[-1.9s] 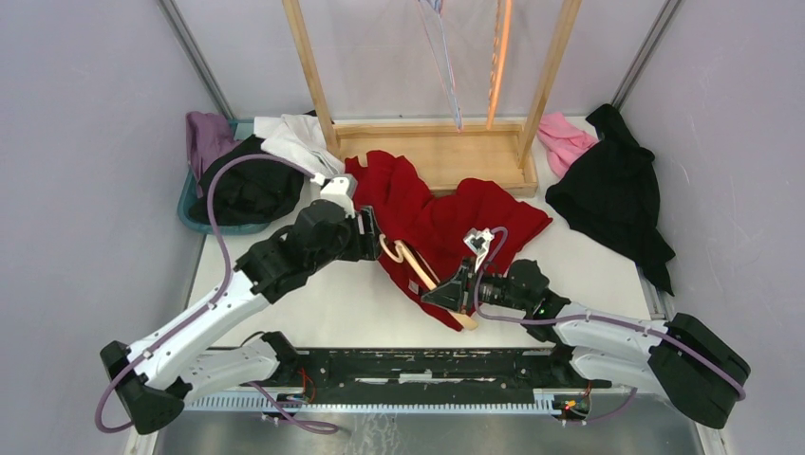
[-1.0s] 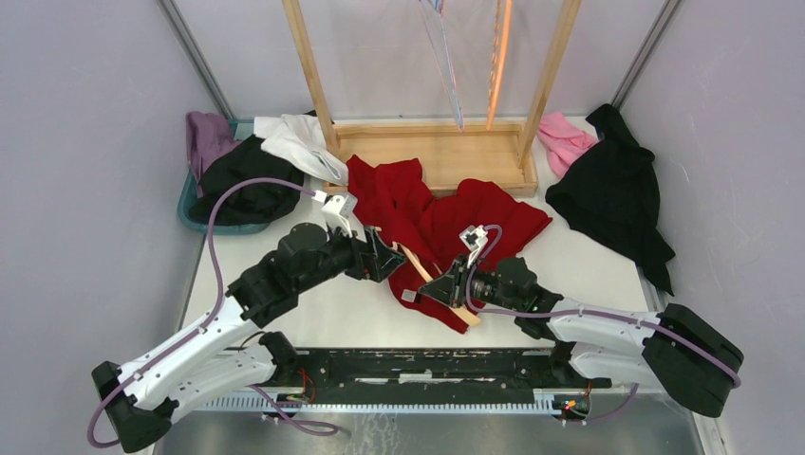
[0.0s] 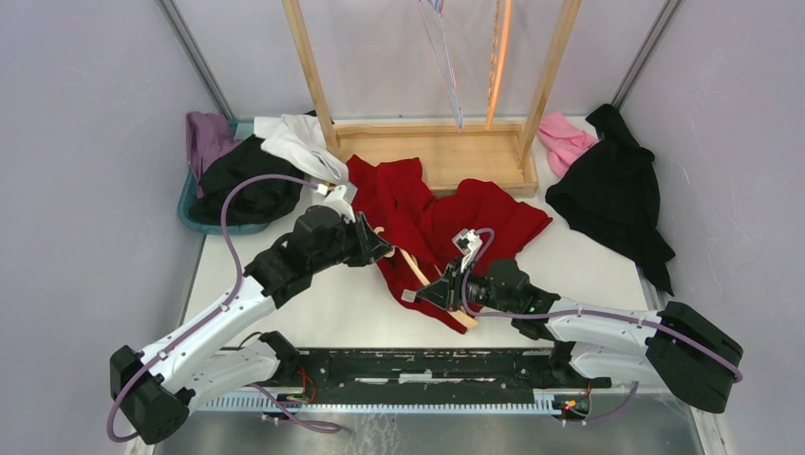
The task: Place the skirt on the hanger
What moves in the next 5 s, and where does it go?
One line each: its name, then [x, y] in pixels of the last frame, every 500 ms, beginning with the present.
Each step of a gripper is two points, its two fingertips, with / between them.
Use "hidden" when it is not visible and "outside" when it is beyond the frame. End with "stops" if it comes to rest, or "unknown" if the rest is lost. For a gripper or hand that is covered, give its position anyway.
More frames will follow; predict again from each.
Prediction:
light wooden hanger: [424, 271] [419, 258] [415, 257] [413, 252] [411, 248] [411, 245] [412, 243] [413, 241] [412, 238] stops
robot's left gripper: [387, 247]/[390, 246] [390, 247]/[390, 247] [388, 249]/[388, 249] [384, 239]/[384, 239] [384, 237]/[384, 237] [384, 237]/[384, 237] [387, 232]/[387, 232] [386, 223]/[386, 223] [385, 219]/[385, 219] [383, 213]/[383, 213] [380, 207]/[380, 207]
robot's right gripper: [418, 291]/[419, 290] [419, 295]/[421, 293] [452, 297]/[456, 295] [452, 327]/[462, 319] [445, 321]/[459, 310] [448, 319]/[461, 310] [457, 312]/[457, 312] [457, 310]/[457, 310] [456, 314]/[456, 314] [454, 315]/[454, 315] [442, 314]/[442, 314]

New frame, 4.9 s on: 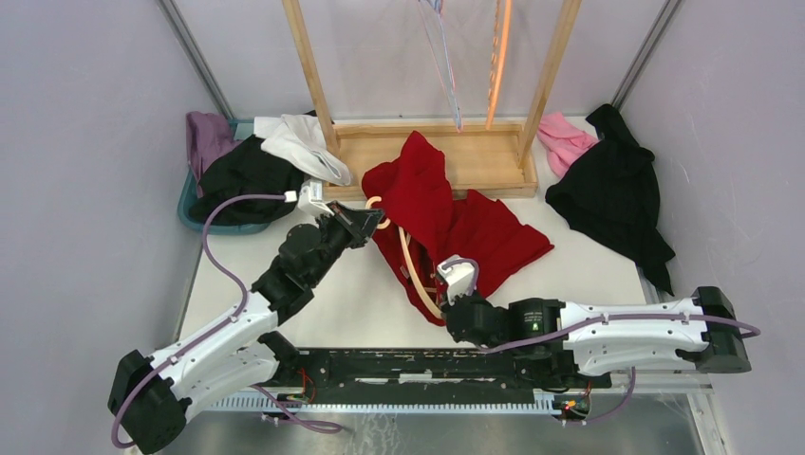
red skirt: [445, 226] [447, 231] [436, 228] [430, 225] [430, 226] [426, 223] [415, 205] [413, 194] [421, 202] [434, 233] [439, 252]
light wooden hanger: [411, 235] [409, 230] [406, 220] [400, 210] [392, 211] [391, 215] [393, 201] [397, 190] [395, 181] [406, 209] [418, 240]
robot's left gripper: [380, 209]/[380, 209] [380, 200]/[380, 200] [387, 205]/[387, 205] [375, 199]/[375, 199] [364, 211]/[364, 211] [365, 212]/[365, 212] [366, 186]/[366, 186] [373, 166]/[373, 166] [374, 169]/[374, 169] [401, 182]/[401, 182] [414, 226]/[414, 226]
robot's right gripper: [444, 313]/[444, 313] [429, 306]/[429, 306] [423, 278]/[423, 278] [426, 241]/[426, 241] [426, 230]/[426, 230] [444, 243]/[444, 243] [446, 243]/[446, 243] [441, 244]/[441, 244] [417, 208]/[417, 208] [420, 226]/[420, 226] [433, 269]/[433, 269]

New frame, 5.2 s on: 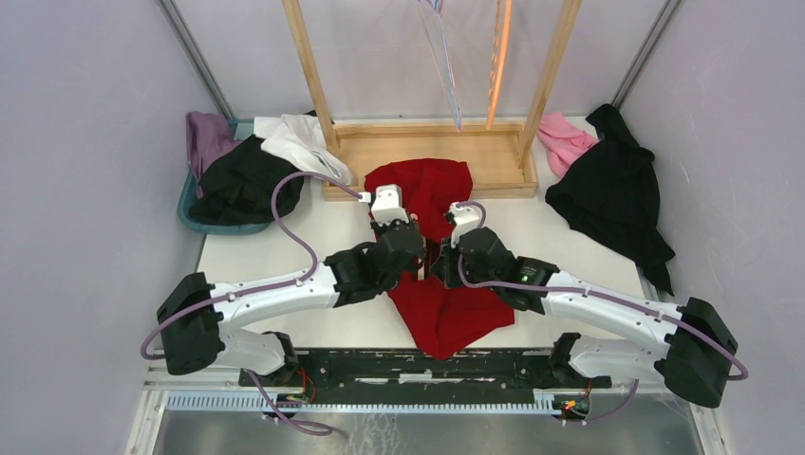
red skirt: [438, 254] [438, 254] [438, 254] [438, 254] [438, 254] [438, 254] [439, 258] [440, 265] [441, 271] [442, 277] [443, 280]
light wooden hanger: [421, 246] [422, 246] [422, 246] [422, 246] [422, 247] [423, 248] [424, 254] [426, 264] [428, 273] [430, 283] [432, 287]
robot's left gripper: [417, 225]/[417, 225] [420, 225]/[420, 225] [418, 227]/[418, 227] [417, 228]/[417, 228] [419, 228]/[419, 228] [420, 229]/[420, 229] [417, 229]/[417, 229] [420, 224]/[429, 224] [389, 210]/[416, 207] [383, 216]/[411, 211] [407, 227]/[426, 225]
robot's right gripper: [432, 268]/[432, 268] [429, 262]/[429, 262] [421, 261]/[423, 261] [417, 263]/[421, 262] [428, 268]/[432, 267] [420, 269]/[427, 267] [420, 270]/[420, 270] [421, 269]/[421, 269] [433, 291]/[433, 291] [437, 300]/[437, 300] [441, 304]/[441, 304]

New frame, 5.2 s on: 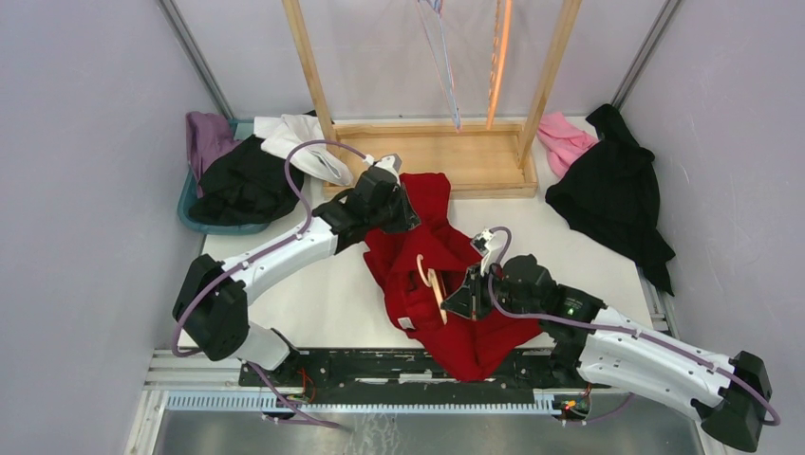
light wooden hanger: [434, 288] [436, 288] [436, 288] [435, 286] [425, 289] [408, 303] [405, 314] [405, 319] stops
robot's left gripper: [417, 221]/[419, 221] [413, 208]/[413, 208] [407, 202]/[416, 200] [389, 192]/[401, 190] [391, 223]/[403, 223] [382, 208]/[394, 208] [367, 243]/[380, 242] [348, 275]/[361, 272] [341, 315]/[357, 308] [353, 323]/[366, 316] [355, 316]/[357, 315]
robot's right gripper: [442, 305]/[443, 305] [445, 308]/[445, 308] [446, 309]/[446, 309] [446, 307]/[446, 307] [444, 300]/[444, 300] [438, 296]/[438, 296] [441, 340]/[451, 329] [411, 350]/[423, 334] [408, 321]/[420, 310] [416, 320]/[426, 310] [415, 324]/[424, 315]

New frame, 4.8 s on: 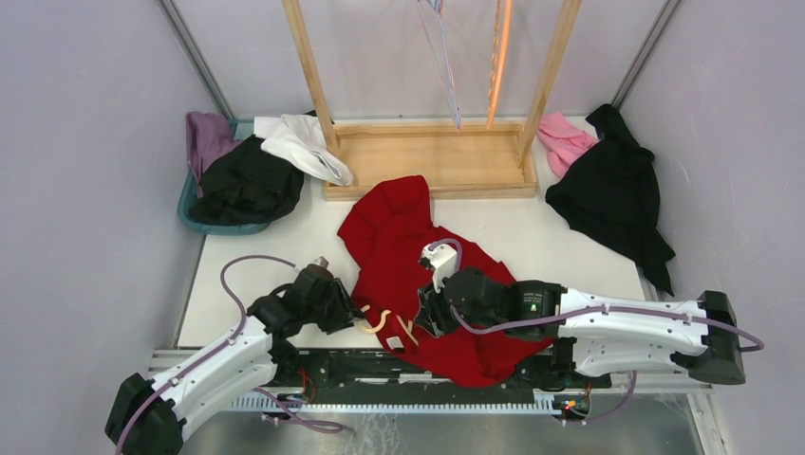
light wooden hanger: [405, 321] [405, 321] [405, 321] [405, 321] [406, 314] [410, 297] [409, 292] [407, 287] [407, 283] [406, 279] [406, 272]
robot's left gripper: [352, 322]/[363, 316] [356, 311]/[357, 311] [353, 315]/[360, 311] [355, 322]/[363, 320] [358, 312]/[359, 312] [371, 281]/[371, 281] [373, 273]/[373, 273] [377, 266]/[377, 266] [381, 260]/[381, 260] [382, 255]/[382, 255] [393, 198]/[399, 197]
robot's right gripper: [416, 318]/[426, 310] [419, 324]/[429, 315] [423, 322]/[433, 313] [426, 320]/[436, 311] [435, 321]/[445, 312] [429, 332]/[442, 319] [417, 308]/[431, 298] [405, 313]/[417, 306] [408, 316]/[420, 309] [407, 313]/[408, 313] [413, 308]/[413, 307]

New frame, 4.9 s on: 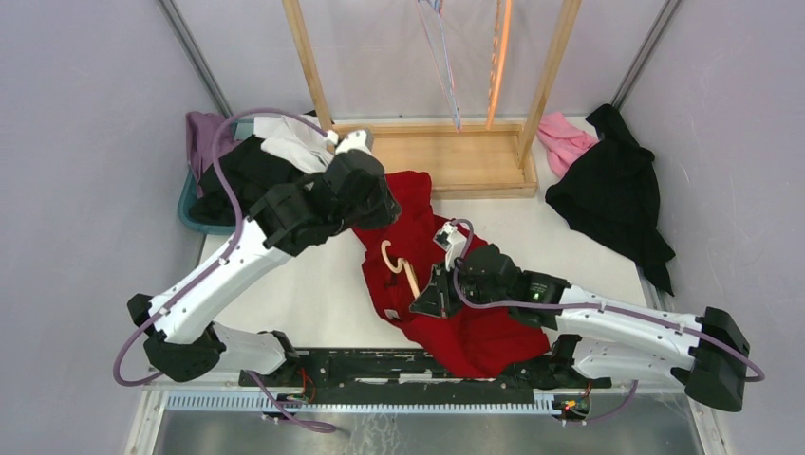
red skirt: [440, 282] [430, 287] [408, 284] [402, 232] [396, 179] [407, 125] [411, 100] [397, 103] [392, 104] [394, 100] [396, 96]
light wooden hanger: [407, 271] [395, 275] [397, 236] [392, 164] [387, 92] [398, 30] [405, 6] [394, 10] [387, 16] [388, 21] [389, 27]
robot's left gripper: [394, 210]/[399, 209] [375, 157]/[382, 155] [329, 161]/[337, 158] [310, 167]/[318, 164] [309, 185]/[317, 182] [311, 193]/[319, 190] [315, 194]/[323, 192] [318, 201]/[326, 199] [316, 208]/[324, 206] [322, 211]/[330, 210] [323, 212]/[334, 210]
robot's right gripper: [413, 307]/[413, 306] [412, 300]/[412, 300] [415, 261]/[415, 260] [443, 208]/[443, 208] [404, 119]/[404, 119] [411, 44]/[411, 44] [415, 13]/[415, 13] [401, 30]/[401, 30] [386, 40]/[389, 44] [393, 54]/[401, 60] [428, 70]/[444, 71]

